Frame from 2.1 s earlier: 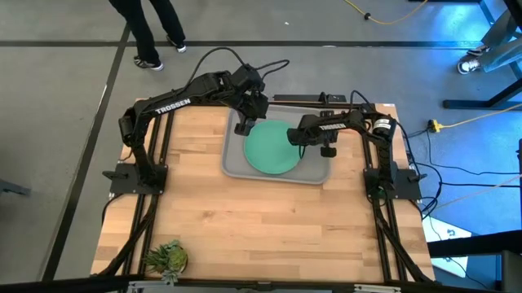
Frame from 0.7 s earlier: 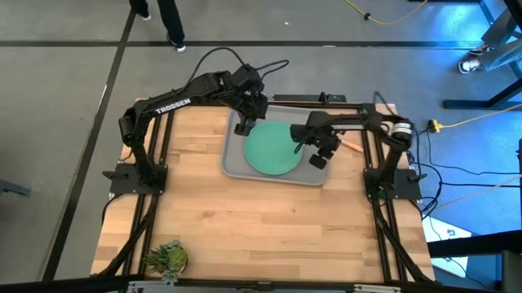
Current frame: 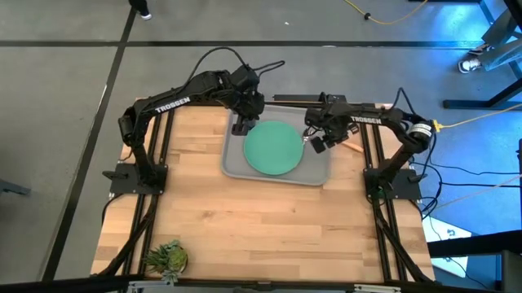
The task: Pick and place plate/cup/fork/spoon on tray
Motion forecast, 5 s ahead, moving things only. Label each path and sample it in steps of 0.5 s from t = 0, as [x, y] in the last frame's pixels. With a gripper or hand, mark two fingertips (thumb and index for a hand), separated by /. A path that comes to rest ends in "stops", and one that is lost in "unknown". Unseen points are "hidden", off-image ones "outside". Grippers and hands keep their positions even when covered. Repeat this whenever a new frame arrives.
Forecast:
fork with peach handle: [344, 142] [344, 141] [344, 138] [341, 139] [333, 142] [319, 141] [308, 143] [308, 148] [313, 156] [318, 155] [320, 157]
robot's left gripper: [259, 119]/[259, 119] [260, 113]/[260, 113] stops
robot's right gripper: [333, 144]/[337, 142] [342, 142]/[346, 140] [343, 138]/[346, 136] [339, 137]/[341, 135] [331, 141]/[333, 140] [315, 137]/[317, 137] [303, 141]/[304, 141] [305, 142]/[305, 143] [311, 153]/[312, 154] [316, 152]/[317, 154] [319, 154]/[320, 155]

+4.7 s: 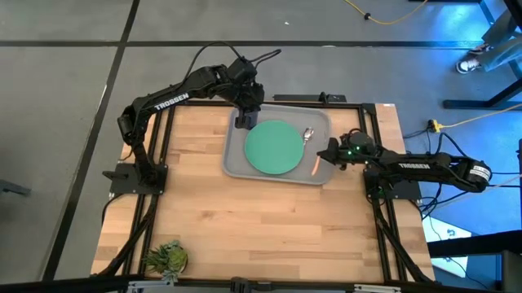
robot's right gripper: [317, 153]/[318, 154] [320, 156]/[321, 157] [318, 154]/[320, 155] [317, 145]/[318, 146] [320, 142]/[320, 142] [316, 138]/[316, 139] [314, 146]/[314, 146] [317, 146]/[317, 146] [314, 148]/[314, 148] [318, 138]/[319, 138] [315, 137]/[316, 138]

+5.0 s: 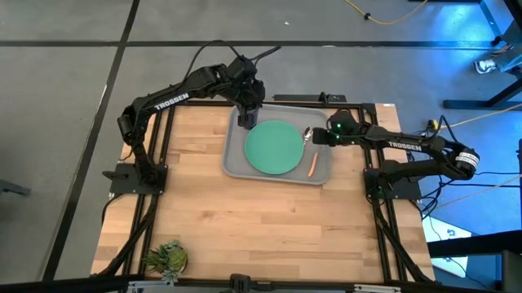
robot's left gripper: [262, 106]/[262, 106] [261, 107]/[261, 107] [261, 107]/[261, 107] [261, 107]/[261, 107] [261, 107]/[261, 107] [261, 107]/[261, 107] [261, 107]/[261, 107] [259, 109]/[259, 109] [259, 109]/[259, 109] [259, 109]/[259, 109] [242, 130]/[242, 130]

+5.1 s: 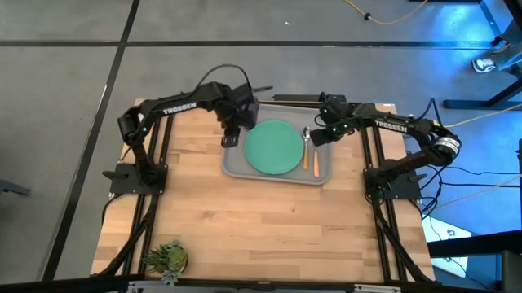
gray tray: [278, 145] [278, 145] [278, 145] [277, 146] [276, 147] [275, 148] [275, 150] [274, 156] [273, 166] [273, 175] [273, 177]
green plate: [274, 147] [274, 147] [274, 147] [273, 148] [272, 149] [271, 151] [271, 154] [270, 160] [269, 170] [268, 179] [268, 181]
purple cup: [248, 112] [248, 112] [248, 112] [244, 111] [241, 113] [239, 115] [237, 119] [233, 127] [232, 134] [231, 144] [230, 148]
spoon with orange handle: [306, 148] [306, 148] [306, 148] [306, 149] [305, 150] [303, 151] [302, 154] [302, 159] [301, 168] [301, 177] [301, 178]
fork with peach handle: [316, 158] [316, 158] [316, 158] [315, 159] [314, 160] [313, 161] [312, 164] [312, 168] [312, 179] [312, 187] [312, 188]
robot's left gripper: [240, 135]/[240, 135] [237, 148]/[237, 148] [238, 148]/[238, 148] [233, 151]/[233, 151] [236, 154]/[236, 154] [236, 157]/[236, 157] [229, 165]/[229, 165] [227, 177]/[227, 177] [226, 185]/[226, 185] [223, 195]/[223, 195] [224, 197]/[224, 197]
robot's right gripper: [321, 141]/[323, 140] [326, 149]/[326, 149] [322, 150]/[322, 150] [322, 153]/[322, 153] [319, 158]/[319, 158] [319, 158]/[319, 157] [319, 158]/[319, 158] [317, 164]/[317, 164] [317, 175]/[317, 175] [317, 183]/[317, 183] [316, 183]/[317, 183]

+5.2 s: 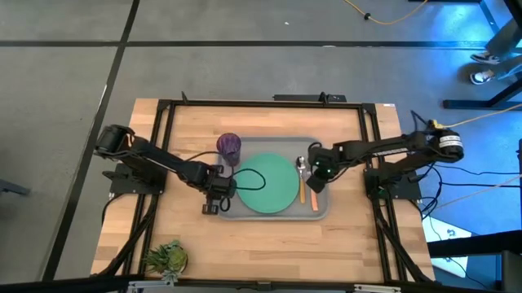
passerby's hand: outside outside outside outside outside outside outside [55, 32]/[61, 29] [36, 81]/[42, 78] [33, 123]/[39, 119] outside
robot's left gripper: [222, 194]/[222, 194] [220, 182]/[220, 182] [210, 149]/[210, 149] [182, 131]/[182, 131] [158, 122]/[158, 122] [173, 130]/[173, 130] [193, 137]/[193, 137] [204, 145]/[204, 145] stops
robot's right gripper: [316, 179]/[316, 179] [312, 168]/[312, 168] [325, 143]/[325, 142] [343, 136]/[343, 136] [349, 139]/[349, 139] [344, 141]/[344, 141] [333, 147]/[333, 146] [328, 155]/[328, 155] stops

